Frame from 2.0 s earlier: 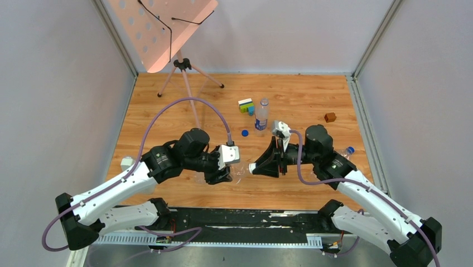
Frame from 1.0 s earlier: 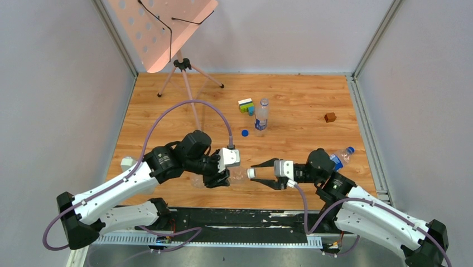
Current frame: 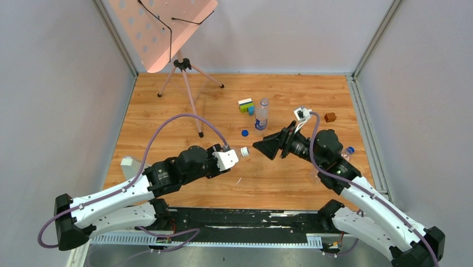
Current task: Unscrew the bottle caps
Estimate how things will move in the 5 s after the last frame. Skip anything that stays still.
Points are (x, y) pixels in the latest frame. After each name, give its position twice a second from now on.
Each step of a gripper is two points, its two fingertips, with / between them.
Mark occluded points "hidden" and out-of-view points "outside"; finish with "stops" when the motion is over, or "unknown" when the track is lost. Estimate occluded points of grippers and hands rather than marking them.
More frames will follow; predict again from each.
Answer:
clear unlabeled plastic bottle: (218, 159) (219, 162) (219, 164) (219, 165) (220, 169) (221, 174) (221, 169) (218, 165) (218, 165) (218, 165) (219, 170)
white bottle cap: (245, 151) (246, 155) (247, 158) (247, 160) (249, 166) (252, 174) (250, 165) (247, 159) (246, 159) (247, 160) (249, 168)
robot's left gripper: (221, 152)/(226, 163) (224, 155)/(228, 167) (224, 156)/(228, 167) (224, 158)/(228, 169) (227, 167)/(230, 179) (231, 171)/(233, 183) (227, 164)/(230, 176) (223, 158)/(227, 169) (223, 157)/(226, 169) (224, 158)/(227, 169) (228, 167)/(231, 179)
robot's right gripper: (254, 143)/(263, 138) (250, 150)/(255, 151) (248, 155)/(251, 156) (248, 158)/(249, 158) (250, 170)/(250, 165) (255, 178)/(255, 164) (257, 167)/(264, 152) (245, 150)/(253, 148) (243, 157)/(248, 156) (246, 158)/(248, 156) (251, 171)/(251, 163)

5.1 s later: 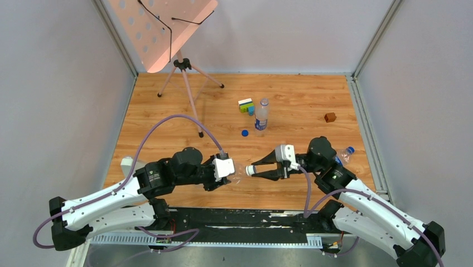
white bottle cap: (250, 170) (249, 167) (249, 162) (246, 157) (245, 158) (245, 158) (247, 162) (250, 166) (250, 165) (248, 161) (247, 156)
robot's left gripper: (228, 169)/(231, 182) (230, 169)/(232, 182) (225, 161)/(228, 173) (223, 157)/(227, 169) (222, 155)/(226, 167) (222, 156)/(226, 167) (224, 160)/(228, 171) (228, 164)/(231, 176) (228, 164)/(232, 175) (225, 156)/(229, 167) (223, 155)/(227, 166)
robot's right gripper: (252, 173)/(251, 165) (254, 177)/(253, 160) (256, 171)/(262, 150) (246, 146)/(255, 143) (243, 149)/(249, 149) (244, 155)/(247, 153) (246, 162)/(247, 157) (251, 168)/(251, 160) (258, 167)/(264, 145) (250, 155)/(256, 152) (247, 155)/(249, 154)

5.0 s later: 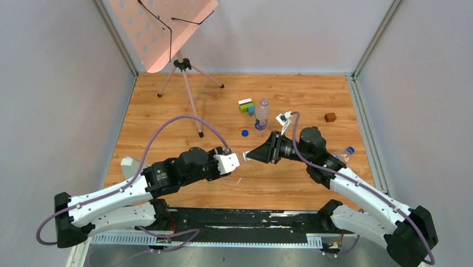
white bottle cap: (247, 156) (250, 162) (253, 169) (253, 169) (253, 167) (250, 161) (246, 157) (245, 156) (246, 157) (254, 164) hidden
robot's left gripper: (223, 155)/(227, 166) (229, 164)/(232, 175) (231, 168)/(233, 179) (231, 167)/(234, 179) (231, 166)/(233, 178) (227, 162)/(230, 173) (223, 156)/(228, 167) (223, 156)/(228, 167) (224, 157)/(229, 168) (230, 165)/(233, 177) (224, 157)/(228, 168)
robot's right gripper: (247, 155)/(249, 154) (253, 168)/(254, 161) (256, 172)/(255, 164) (255, 173)/(255, 161) (256, 176)/(256, 155) (259, 170)/(264, 146) (248, 146)/(256, 145) (244, 151)/(249, 152) (246, 154)/(248, 153) (254, 170)/(254, 162) (262, 147)/(266, 141)

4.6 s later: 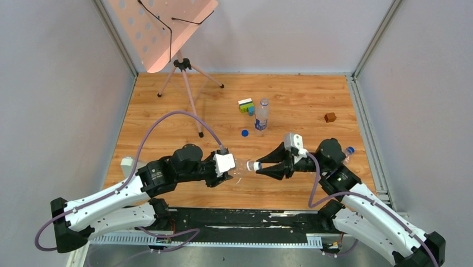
clear unlabeled plastic bottle: (221, 168) (218, 161) (217, 156) (217, 157) (219, 157) (221, 158) (224, 159) (226, 159) (232, 157) (269, 138) (283, 131)
white bottle cap: (256, 166) hidden hidden hidden (278, 150) (278, 150) hidden hidden hidden (278, 150) (278, 150)
robot's left gripper: (230, 165)/(233, 176) (222, 155)/(227, 166) (218, 151)/(224, 161) (219, 151)/(225, 161) (221, 152)/(228, 161) (223, 154)/(230, 163) (230, 154)/(236, 163) (234, 157)/(240, 166) (230, 152)/(243, 170) (224, 149)/(239, 167) (221, 149)/(235, 166)
robot's right gripper: (256, 170)/(256, 162) (264, 144)/(269, 140) (267, 148)/(273, 149) (266, 145)/(278, 149) (266, 141)/(280, 146) (262, 144)/(275, 148) (254, 147)/(263, 143) (245, 152)/(249, 148) (247, 148)/(251, 146) (277, 133)/(284, 132) (285, 123)/(293, 122)

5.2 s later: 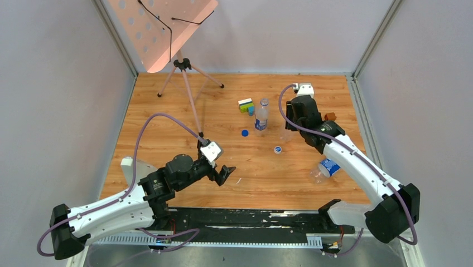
clear unlabeled plastic bottle: (289, 128) (287, 125) (285, 124) (281, 123) (268, 115) (289, 95) (317, 81) (325, 70) stops
robot's right gripper: (289, 119)/(296, 119) (288, 115)/(295, 115) (286, 115)/(294, 115) (282, 117)/(294, 116) (281, 115)/(294, 115) (300, 126)/(313, 131) (319, 124)/(333, 135) (335, 81)/(351, 91) (327, 74)/(334, 86) (318, 65)/(320, 79) (324, 66)/(324, 79)

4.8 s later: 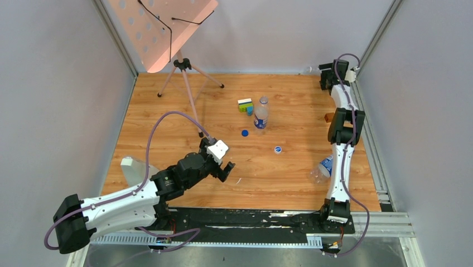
clear unlabeled plastic bottle: (325, 70) (325, 70) (325, 73) (326, 80) (333, 99) (320, 115) (319, 116) (317, 118) (313, 120) (305, 126) (279, 129)
robot's left gripper: (218, 147)/(234, 163) (218, 149)/(234, 164) (219, 150)/(235, 165) (219, 144)/(235, 159) (236, 132)/(250, 150) (273, 130)/(286, 151) (292, 127)/(303, 143) (293, 126)/(304, 140) (295, 126)/(304, 139) (291, 130)/(300, 142) (266, 124)/(274, 137)
robot's right gripper: (322, 68)/(323, 81) (326, 66)/(325, 76) (324, 71)/(325, 80) (324, 74)/(326, 84) (323, 103)/(325, 110) (310, 119)/(310, 127) (307, 121)/(308, 129) (306, 124)/(306, 132) (306, 124)/(306, 132) (304, 126)/(306, 137) (304, 134)/(311, 144)

